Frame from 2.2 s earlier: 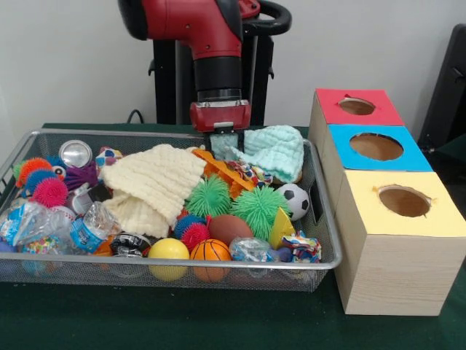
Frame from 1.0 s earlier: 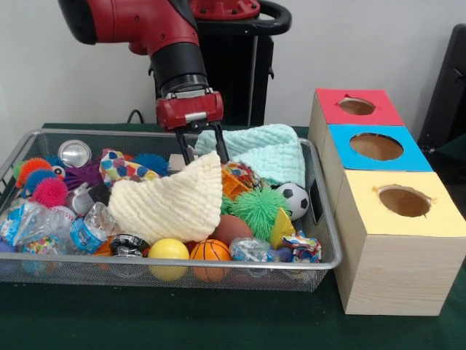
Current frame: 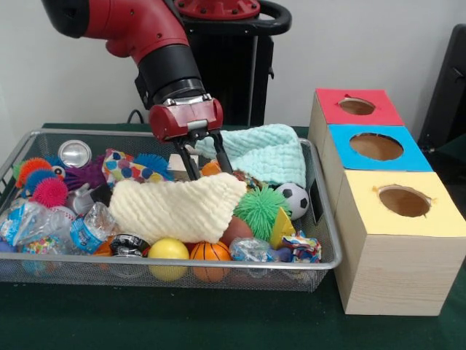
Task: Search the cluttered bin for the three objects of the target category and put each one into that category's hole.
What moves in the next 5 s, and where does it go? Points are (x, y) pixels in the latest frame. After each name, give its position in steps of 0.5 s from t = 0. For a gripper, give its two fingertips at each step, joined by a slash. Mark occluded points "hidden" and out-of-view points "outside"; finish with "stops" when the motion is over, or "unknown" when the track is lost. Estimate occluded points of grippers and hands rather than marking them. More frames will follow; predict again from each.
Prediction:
cream knitted cloth: (176, 208) (181, 212) (181, 212) (181, 212) (180, 212) (178, 213) (174, 208) (133, 184) (108, 170) (110, 171) (112, 170)
multicolored polka dot cloth: (130, 168) (130, 168) (130, 168) (130, 168) (130, 169) (131, 169) (131, 168) (138, 163) (143, 160) (146, 159) (147, 159)
gripper: (225, 174)/(203, 180) (226, 179)/(205, 185) (219, 188)/(195, 193) (217, 200)/(192, 206) (189, 221)/(164, 227) (178, 227)/(178, 227) (199, 219)/(199, 219) (115, 178)/(115, 178) (93, 164)/(93, 164) (117, 169)/(91, 169) (111, 155)/(85, 154)

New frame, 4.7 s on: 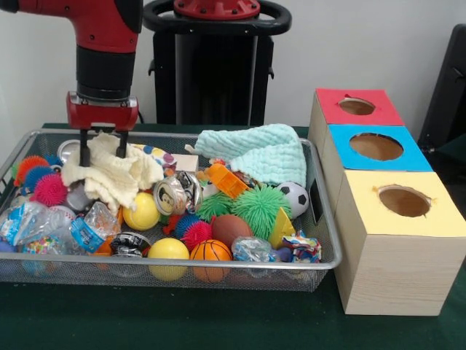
gripper: (115, 168)/(90, 168) (112, 131)/(86, 130) (140, 91)/(114, 90) (210, 98)/(187, 100) (252, 88)/(231, 91) (282, 86)/(261, 90) (304, 96)/(284, 100) (300, 110)/(279, 114) (294, 121)/(272, 124) (293, 129)/(271, 132) (293, 139)/(271, 142)

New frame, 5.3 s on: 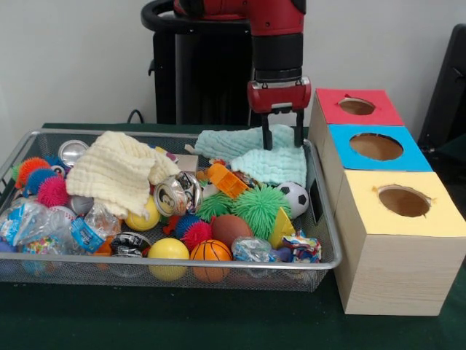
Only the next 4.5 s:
mint green knitted cloth: (259, 152) (257, 153) (252, 151) (250, 151) (247, 151) (226, 149) (190, 151) (171, 179) (160, 188) (156, 189)
crushed silver can: (178, 193) (178, 193) (178, 193) (178, 193) (178, 193) (178, 194) (175, 201) (167, 223) stops
gripper: (293, 144)/(271, 147) (287, 154)/(266, 157) (284, 160)/(263, 162) (280, 173)/(269, 175) (274, 173)/(273, 173) (252, 157)/(252, 157) (196, 146)/(196, 146) (177, 161)/(176, 161) (158, 179)/(157, 179) (149, 179)/(149, 179)

